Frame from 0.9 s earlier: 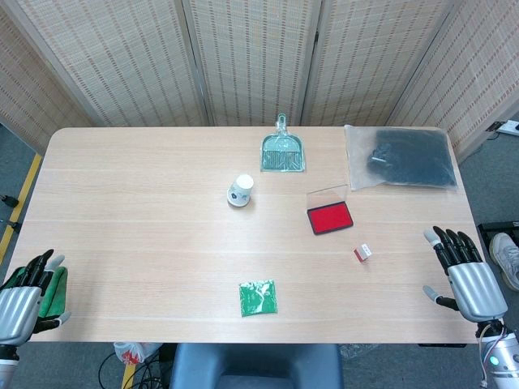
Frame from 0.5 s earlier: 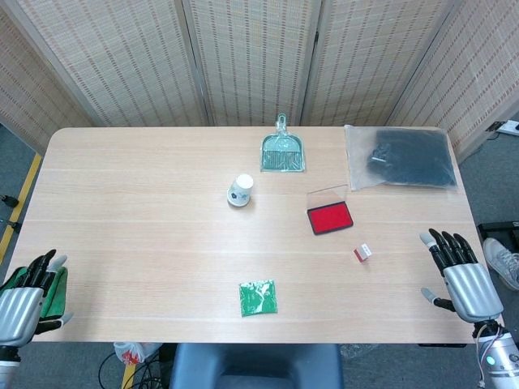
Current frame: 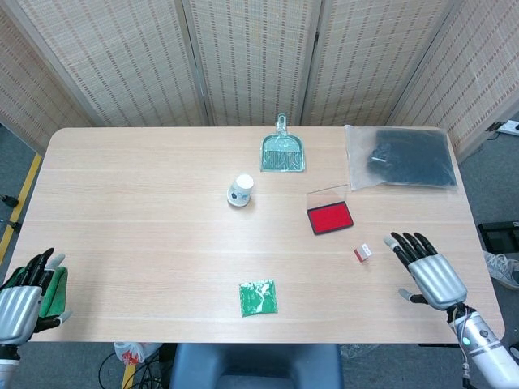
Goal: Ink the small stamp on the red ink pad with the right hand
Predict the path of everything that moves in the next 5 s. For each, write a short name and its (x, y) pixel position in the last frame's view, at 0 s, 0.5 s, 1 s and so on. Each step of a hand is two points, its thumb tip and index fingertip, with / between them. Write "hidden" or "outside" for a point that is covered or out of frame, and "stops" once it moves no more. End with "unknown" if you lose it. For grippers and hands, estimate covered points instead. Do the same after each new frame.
small red and white stamp: (362, 253) (362, 253) (362, 253) (362, 253) (362, 253) (364, 252) (361, 241) (351, 228) (345, 219) (339, 212) (337, 213)
right robot hand: (400, 291)/(385, 239) (384, 274)/(358, 232) (381, 267)/(365, 237) (374, 264)/(358, 237) (372, 263)/(360, 240) (369, 259)/(361, 241) (367, 248)/(362, 231) (356, 235)/(351, 218) (349, 226)/(345, 209) (341, 220)/(338, 204) (340, 221)/(337, 204)

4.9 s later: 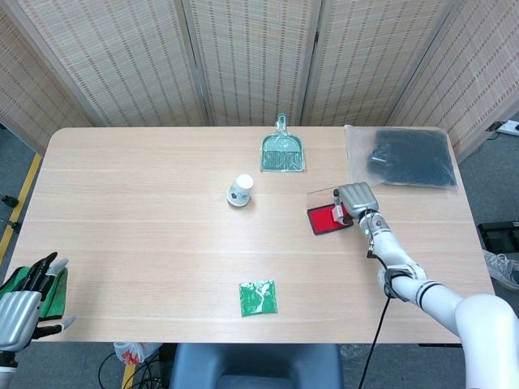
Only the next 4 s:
small red and white stamp: (337, 213) (337, 214) (334, 217) (327, 248) stops
right robot hand: (340, 220)/(337, 204) (339, 221)/(337, 205) (337, 225)/(333, 208) (332, 254)/(326, 238) (332, 256)/(326, 240) (333, 259)/(324, 236) (341, 264)/(318, 219) (376, 252)/(361, 199) (440, 288)/(444, 231)

